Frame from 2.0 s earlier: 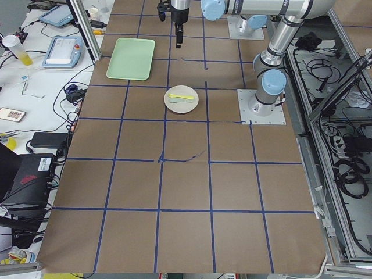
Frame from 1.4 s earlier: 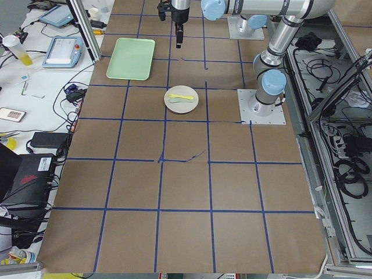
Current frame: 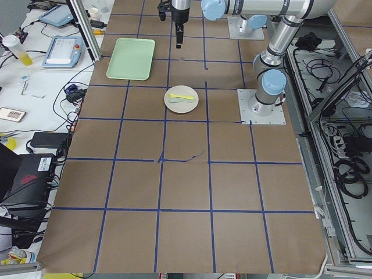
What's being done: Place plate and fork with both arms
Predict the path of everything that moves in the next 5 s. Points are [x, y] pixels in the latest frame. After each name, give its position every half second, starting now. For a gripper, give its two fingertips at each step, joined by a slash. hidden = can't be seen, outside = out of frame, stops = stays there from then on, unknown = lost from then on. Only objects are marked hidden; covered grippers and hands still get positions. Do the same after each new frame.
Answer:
cream round plate: [181, 99] [181, 99] [181, 99] [181, 99] [182, 99] [182, 99] [175, 93] [162, 81] hidden hidden hidden
yellow fork: [181, 96] [181, 96] [181, 96] [181, 97] [181, 97] [182, 97] [175, 91] [163, 79] hidden hidden hidden
pale green spoon: [180, 101] [180, 101] [180, 101] [180, 101] [181, 101] [181, 101] [175, 94] [163, 83] hidden hidden hidden
robot's left gripper: [178, 49]/[177, 37] [178, 51]/[178, 39] [178, 82]/[179, 69] [180, 108]/[180, 96] [184, 115]/[183, 105] [185, 114]/[185, 113] [179, 111]/[179, 110] [165, 95]/[165, 95] [146, 78]/[146, 77] [135, 67]/[135, 67] [134, 66]/[135, 66]

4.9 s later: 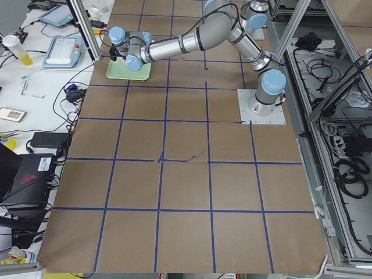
robot's left gripper: [135, 66]/[135, 66] [133, 66]/[133, 66] [133, 66]/[133, 65] [134, 66]/[134, 57] [148, 67]/[148, 56] [167, 53]/[167, 42] [175, 43]/[174, 31] [176, 42]/[175, 30] [177, 43]/[176, 32] [177, 45]/[177, 34] [178, 46]/[177, 35]
robot's right gripper: outside outside outside outside outside outside outside outside [147, 22]/[149, 13] [135, 47]/[137, 38] [133, 52]/[135, 46]

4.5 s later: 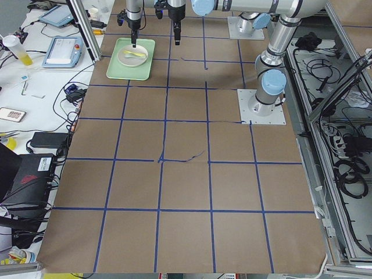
robot's right gripper: [135, 47]/[136, 39] [133, 52]/[135, 46] [133, 53]/[135, 49] [134, 54]/[136, 50] [135, 53]/[136, 51] [133, 53]/[135, 51] [134, 54]/[135, 52] [134, 55]/[136, 53] [134, 55]/[136, 52] [135, 55]/[136, 53] [135, 51]/[135, 50]

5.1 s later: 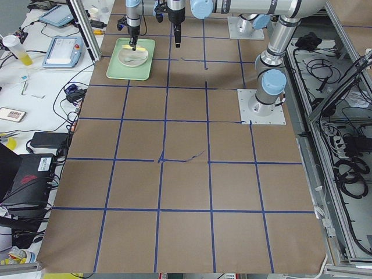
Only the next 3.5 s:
yellow fork: [134, 48] [136, 44] [138, 40] [138, 43] stops
robot's right gripper: [134, 50]/[135, 49] [134, 42]/[134, 41] [139, 42]/[139, 42] [139, 45]/[140, 40] [142, 38]/[142, 30] [158, 9]/[158, 1] outside outside

